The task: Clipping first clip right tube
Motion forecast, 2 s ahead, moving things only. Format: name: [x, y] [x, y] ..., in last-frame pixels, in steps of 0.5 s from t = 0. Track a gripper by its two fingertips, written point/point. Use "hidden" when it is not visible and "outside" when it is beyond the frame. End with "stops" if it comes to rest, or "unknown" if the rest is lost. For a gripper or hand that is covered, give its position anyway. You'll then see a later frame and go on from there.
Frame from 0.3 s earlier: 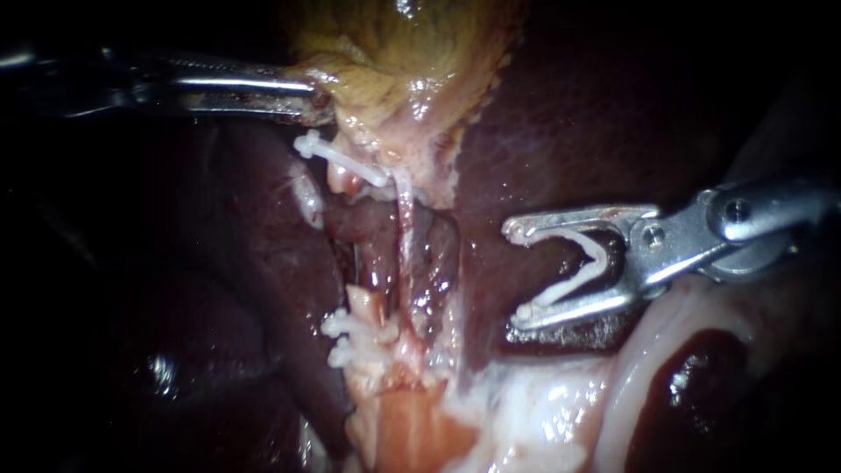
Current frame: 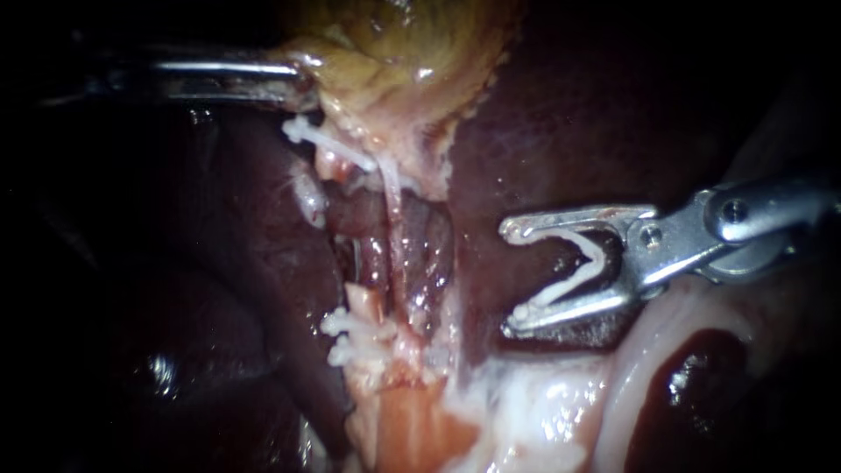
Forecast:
yellow gallbladder: [398, 68] [383, 64] [374, 63] stops
white surgical clip: [562, 273] [469, 278] [399, 314] [383, 359] [386, 361]
thin pink tube: [397, 252] [381, 242] [369, 240] [366, 247] [368, 250]
left gripper: [310, 74]/[313, 102] [281, 62]/[283, 91] [265, 58]/[267, 86] [268, 63]/[271, 90] [269, 64]/[272, 92]
right gripper: [502, 229]/[507, 330] [417, 234]/[415, 326] [347, 273]/[347, 363] [323, 331]/[330, 416] [322, 343]/[331, 417]

